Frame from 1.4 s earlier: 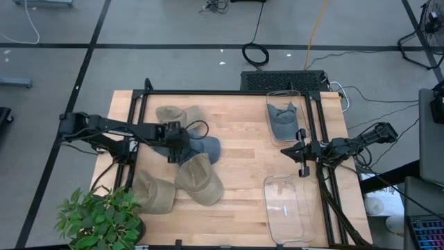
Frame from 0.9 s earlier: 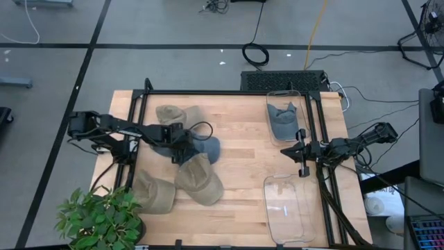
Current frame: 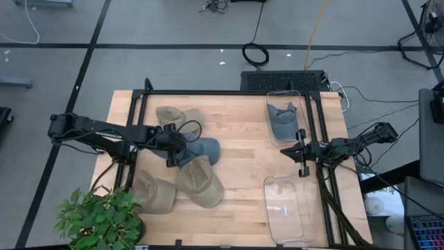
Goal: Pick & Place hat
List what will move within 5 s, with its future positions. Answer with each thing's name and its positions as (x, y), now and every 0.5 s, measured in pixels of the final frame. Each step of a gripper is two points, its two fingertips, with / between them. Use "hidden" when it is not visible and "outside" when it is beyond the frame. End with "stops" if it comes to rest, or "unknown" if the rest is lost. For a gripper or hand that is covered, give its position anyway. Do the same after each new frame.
blue baseball cap: (197, 151) (198, 149) (198, 147) (198, 151) (207, 150) (207, 172) (209, 171) (210, 170) (212, 166) (225, 149) (258, 120)
tan baseball cap: (179, 120) (183, 113) (187, 106) (190, 101) stops
tan baseball cap: (200, 182) (201, 186) (203, 190) stops
robot's left gripper: (183, 146)/(183, 147) (190, 142)/(190, 142) (189, 136)/(189, 136) (196, 144)/(196, 144) (204, 146)/(203, 147) (203, 165)/(203, 165) (204, 163)/(204, 163) (205, 161)/(205, 161) (206, 155)/(205, 158) (198, 138)/(197, 145) (196, 136)/(195, 144)
robot's right gripper: (280, 152)/(280, 152) (280, 152)/(280, 152) (280, 152)/(280, 152) (279, 147)/(279, 147) (272, 147)/(272, 147) (250, 150)/(250, 143) (229, 160)/(227, 154) (223, 165)/(220, 159) (225, 171)/(225, 171) (235, 157)/(235, 157) (269, 125)/(269, 125)

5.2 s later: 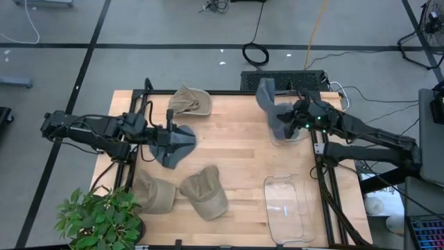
blue baseball cap: (275, 107) (276, 111) (276, 115) (275, 116) (274, 115) (272, 115) (273, 115) (274, 116) stops
robot's right gripper: (278, 115)/(278, 115) (281, 120)/(281, 120) (284, 127)/(284, 127) (272, 127)/(272, 127) (272, 129)/(272, 129) (275, 123)/(278, 120) (279, 122)/(285, 117) (287, 113)/(294, 108) (276, 113)/(281, 106) (281, 115)/(282, 115) (292, 112)/(292, 112)

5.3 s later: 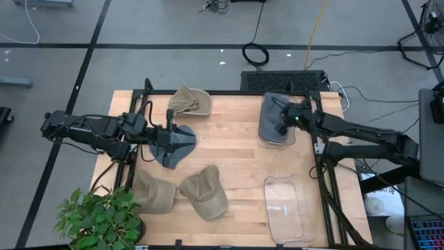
blue baseball cap: (276, 117) (276, 117) (275, 118) (275, 119) (275, 120) (270, 120) (267, 121) stops
clear plastic bin: (278, 121) (278, 121) (277, 121) (277, 121) (277, 121) (273, 120) (270, 119) stops
robot's right gripper: (281, 112)/(281, 112) (271, 111)/(271, 111) (279, 111)/(279, 111) (272, 113)/(272, 113) (281, 106)/(281, 106) (264, 112)/(264, 112) (267, 104)/(267, 104) (266, 127)/(266, 127) (277, 124)/(277, 124) (276, 119)/(276, 119) (268, 122)/(268, 122)

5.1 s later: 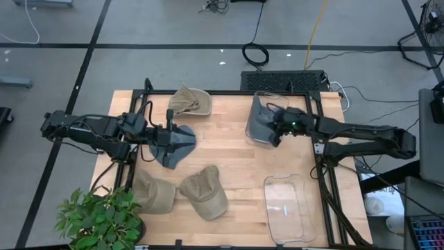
blue baseball cap: (265, 122) (266, 115) (281, 110) (287, 108) stops
clear plastic bin: (267, 119) (269, 113) (283, 112) (289, 111) stops
robot's right gripper: (266, 125)/(266, 125) (271, 123)/(271, 123) (289, 117)/(289, 117) (286, 118)/(286, 118) (279, 120)/(279, 120) (278, 113)/(278, 113) (270, 120)/(270, 120) (262, 138)/(262, 138) (267, 139)/(267, 139) (267, 135)/(267, 135) (268, 134)/(268, 134)

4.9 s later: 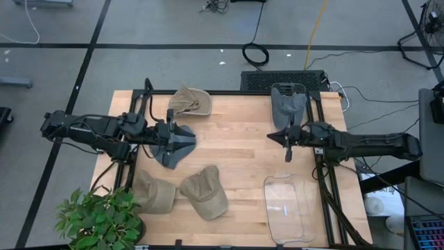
robot's left gripper: (196, 136)/(195, 143) (196, 137)/(195, 144) (188, 120)/(191, 125) (172, 137)/(177, 145) (156, 140)/(162, 148) (153, 146)/(159, 154) (159, 143)/(164, 151) (159, 142)/(165, 150) (161, 145)/(162, 147) stops
robot's right gripper: (268, 135)/(268, 135) (270, 123)/(270, 123) stops

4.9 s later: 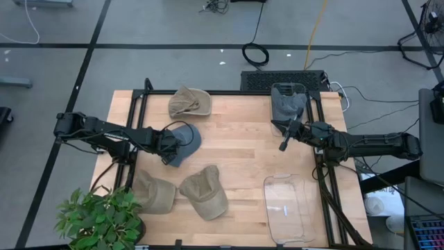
blue baseball cap: (178, 144) (183, 143) (189, 144) (197, 141) (202, 143) (207, 148) (213, 152) (218, 153) (220, 155) (221, 158) (221, 159)
robot's left gripper: (162, 146)/(162, 146) (166, 144)/(168, 146) (175, 142)/(176, 143) (192, 132)/(192, 132) (203, 130)/(204, 130) (209, 138)/(209, 139) (212, 145)/(211, 146) (215, 148)/(215, 148) (216, 154)/(216, 155) (217, 152)/(217, 153) (219, 149)/(219, 149)
robot's right gripper: (272, 120)/(272, 120) (272, 120)/(272, 120) (272, 120)/(272, 120) (272, 120)/(272, 120) (272, 120)/(272, 120) (271, 119)/(271, 119) (256, 136)/(256, 136) (245, 142)/(245, 142) (237, 150)/(232, 143) (237, 155)/(232, 150) (235, 154)/(235, 153)

